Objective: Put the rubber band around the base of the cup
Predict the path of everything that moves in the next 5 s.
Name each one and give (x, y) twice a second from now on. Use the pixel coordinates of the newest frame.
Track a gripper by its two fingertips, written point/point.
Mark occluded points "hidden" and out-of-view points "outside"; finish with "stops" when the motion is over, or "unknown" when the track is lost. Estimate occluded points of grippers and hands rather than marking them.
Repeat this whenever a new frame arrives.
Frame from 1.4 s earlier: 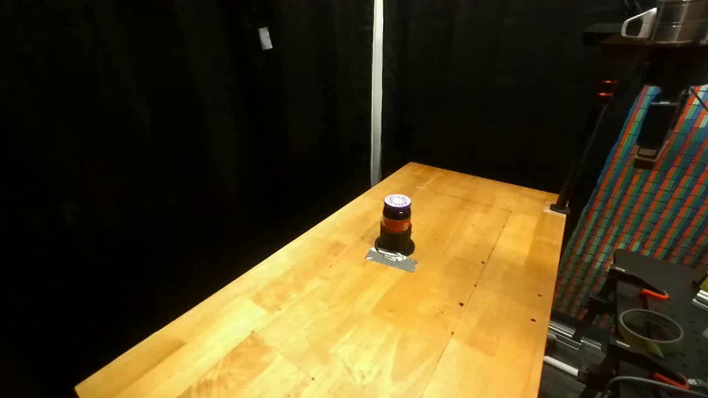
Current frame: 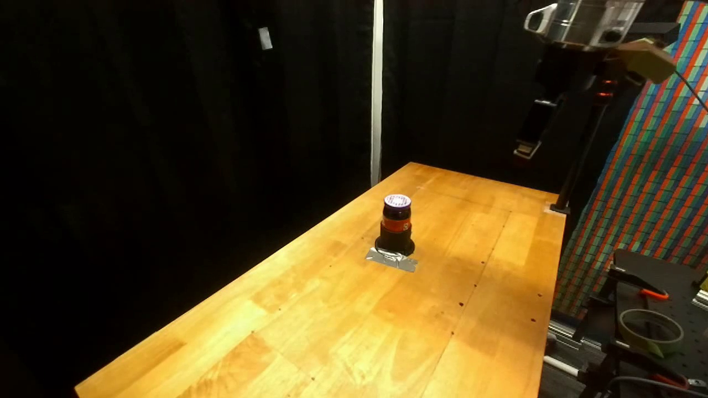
gripper: (530, 144)/(518, 162) (449, 162)/(434, 181) (411, 176)/(393, 194) (403, 181)/(383, 197) (400, 189)/(379, 204) (401, 199)/(380, 214) (404, 200)/(383, 214) (402, 204)/(378, 217) (408, 201)/(384, 213) (427, 218)/(404, 232) (427, 224)/(409, 233)

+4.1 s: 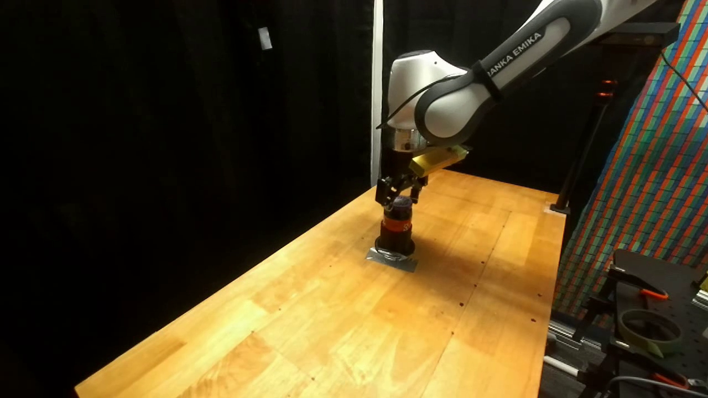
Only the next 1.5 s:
gripper: (412, 202)/(388, 214) (429, 222)/(406, 237) (427, 223)/(413, 229) (427, 209)/(427, 209)

